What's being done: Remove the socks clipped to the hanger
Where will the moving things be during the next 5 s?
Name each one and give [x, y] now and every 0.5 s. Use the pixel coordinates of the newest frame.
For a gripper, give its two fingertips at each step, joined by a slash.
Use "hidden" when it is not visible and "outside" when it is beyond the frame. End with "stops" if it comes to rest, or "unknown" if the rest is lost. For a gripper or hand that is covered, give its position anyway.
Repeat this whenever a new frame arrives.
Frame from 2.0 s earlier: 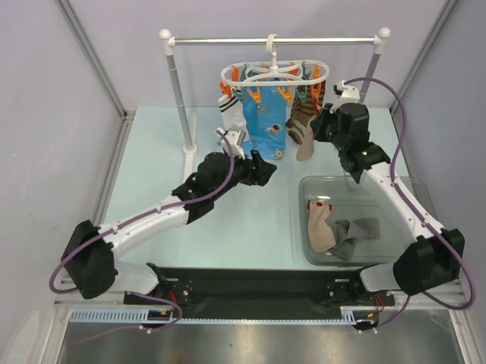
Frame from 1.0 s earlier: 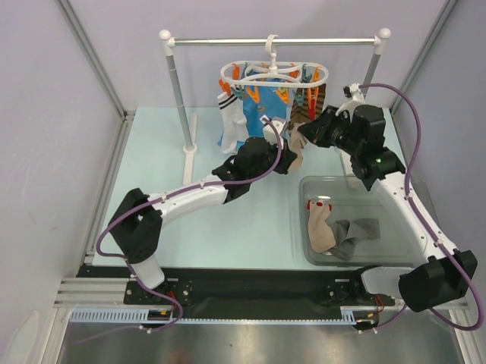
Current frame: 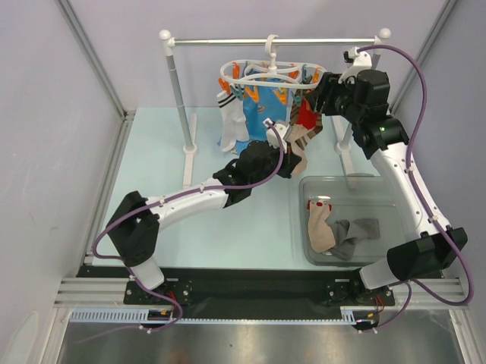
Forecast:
beige sock with red cuff: [302, 138] [302, 138] [300, 143] [304, 164] [316, 185] [331, 203] [326, 213] stops
robot's left gripper: [301, 158]/[301, 158] [301, 157]/[301, 157] [301, 157]/[301, 157] [302, 164]/[302, 164] [319, 178]/[319, 178] [345, 204]/[353, 210] [333, 204]/[347, 215] [257, 168]/[275, 172] [209, 142]/[226, 140] [220, 153]/[234, 151] [225, 162]/[237, 163]
robot's right gripper: [308, 95]/[323, 95] [307, 92]/[319, 90] [311, 92]/[313, 92] [306, 95]/[318, 93] [341, 111]/[370, 117] [367, 117]/[398, 127] [361, 119]/[391, 130] [349, 128]/[377, 136] [321, 132]/[345, 133] [325, 120]/[339, 118] [318, 110]/[334, 104]

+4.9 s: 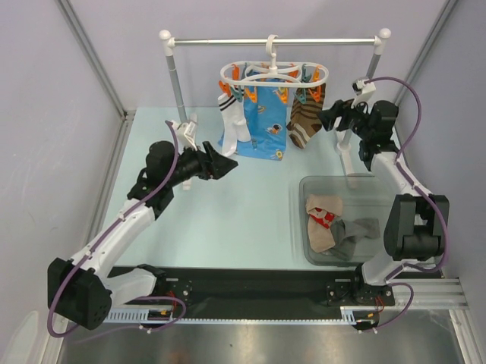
brown striped sock: [306, 118] [306, 118] [302, 126] [294, 141] [292, 142] [291, 144] stops
brown striped sock: [302, 112] [302, 112] [303, 121] [299, 133] [295, 136] stops
white sock with black stripes: [229, 125] [229, 125] [231, 122] [232, 110] [238, 106] stops
robot's left gripper: [224, 161]/[237, 162] [228, 167]/[239, 169] [236, 174]/[247, 178] [252, 168]/[265, 174] [272, 168]/[286, 176] [283, 154]/[299, 159] [291, 154]/[291, 154] [292, 157]/[292, 157] [293, 159]/[293, 159] stops
robot's right gripper: [319, 112]/[334, 108] [312, 103]/[322, 98] [308, 107]/[308, 107] [295, 130]/[295, 130] [291, 136]/[291, 136] [291, 138]/[291, 138] [292, 137]/[292, 137] [292, 130]/[304, 132] [300, 108]/[313, 105] [297, 103]/[306, 99] [301, 99]/[302, 99]

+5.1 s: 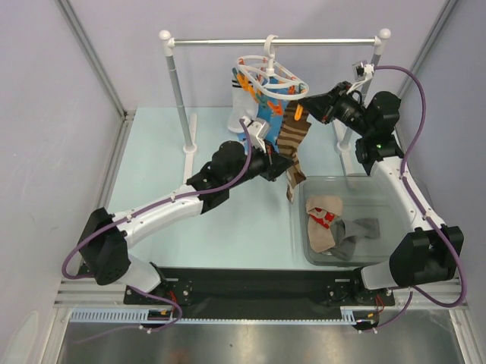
brown striped sock: [292, 147] [289, 180] [304, 192] [361, 198] [358, 219] [356, 231] stops
brown striped sock: [294, 140] [291, 139] [294, 136] [294, 133] [294, 133] [295, 133] [294, 134] [290, 136] [281, 140] stops
robot's left gripper: [293, 161]/[293, 161] [288, 181]/[288, 181] [303, 186]/[303, 186] [359, 197]/[363, 200] [313, 191]/[328, 198] [250, 175]/[266, 178] [247, 180]/[263, 183] [248, 179]/[264, 182] [252, 177]/[268, 180] [267, 160]/[284, 163] [284, 160]/[284, 160]
robot's right gripper: [301, 99]/[302, 99] [299, 101]/[307, 99] [331, 118]/[352, 120] [366, 121]/[394, 123] [346, 124]/[370, 129] [307, 136]/[324, 133] [293, 133]/[308, 126] [290, 131]/[290, 131] [277, 137]/[277, 137] [277, 143]/[277, 143] [276, 146]/[285, 145]

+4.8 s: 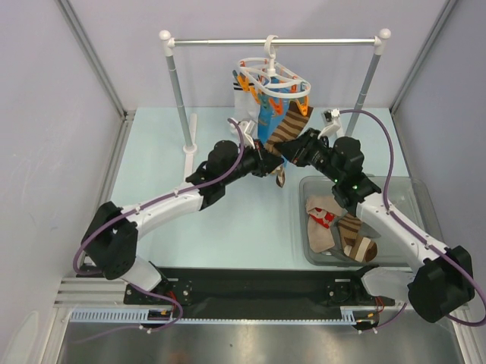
robot's right gripper: [275, 144]/[278, 145] [316, 126]/[327, 126] [320, 107]/[327, 106] [305, 113]/[313, 108] [300, 112]/[308, 104] [314, 109]/[323, 100] [311, 110]/[318, 103] [302, 109]/[308, 101] [297, 101]/[302, 94] [293, 96]/[299, 86] [294, 91]/[301, 82]

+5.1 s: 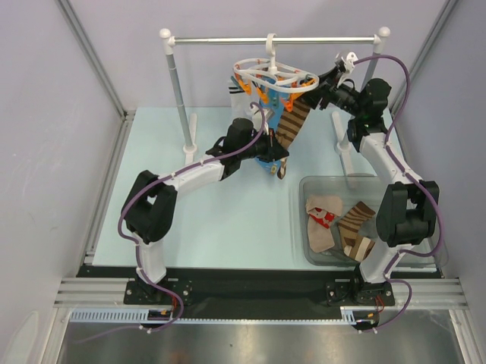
brown striped sock: [289, 133] [282, 154] [279, 165] [325, 185] [347, 218] [351, 225] stops
white sock with black stripes: [239, 108] [241, 109] [235, 114] [238, 110] [239, 111] [239, 110] [238, 111] [237, 112] [233, 121] [237, 108] [241, 106]
robot's left gripper: [288, 153]/[288, 153] [288, 154]/[288, 154] [285, 167]/[285, 167] [325, 188]/[325, 188] [347, 210]/[363, 217] [277, 183]/[297, 192] [199, 186]/[222, 191] [200, 190]/[223, 195] [209, 171]/[234, 177] [198, 136]/[220, 136] [207, 134]/[224, 134]
robot's right gripper: [296, 88]/[301, 82] [298, 85]/[300, 82] [298, 110]/[315, 97] [368, 110]/[396, 118] [377, 116]/[405, 129] [338, 135]/[362, 144] [273, 131]/[295, 135] [270, 107]/[284, 110] [317, 82]/[328, 87] [318, 109]/[333, 115] [309, 132]/[324, 133]

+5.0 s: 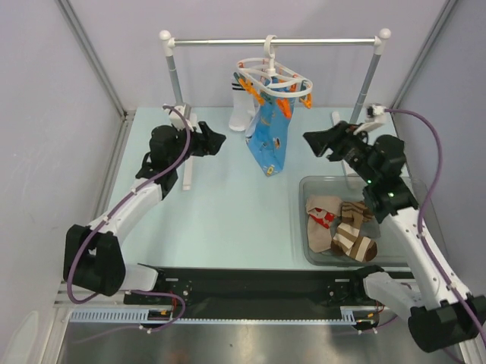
white sock with black stripes: [241, 106] [238, 110] [238, 110] [238, 110] [236, 110] [235, 118] [233, 132] [237, 125] [232, 127] [238, 140] [244, 152]
robot's left gripper: [207, 135]/[224, 136] [200, 137]/[218, 138] [192, 139]/[210, 139] [198, 144]/[214, 146] [199, 145]/[215, 148] [201, 138]/[217, 139] [210, 117]/[227, 121] [217, 108]/[234, 111] [231, 110]/[231, 110] [239, 126]/[239, 126] [254, 145]/[254, 145]
robot's right gripper: [305, 134]/[319, 134] [272, 151]/[286, 150] [247, 137]/[264, 134] [261, 104]/[282, 101] [268, 103]/[287, 101] [297, 89]/[300, 89] [315, 77]/[318, 77] [314, 77]/[316, 77] [309, 77]/[316, 77] [304, 123]/[325, 121] [259, 184]/[279, 171]

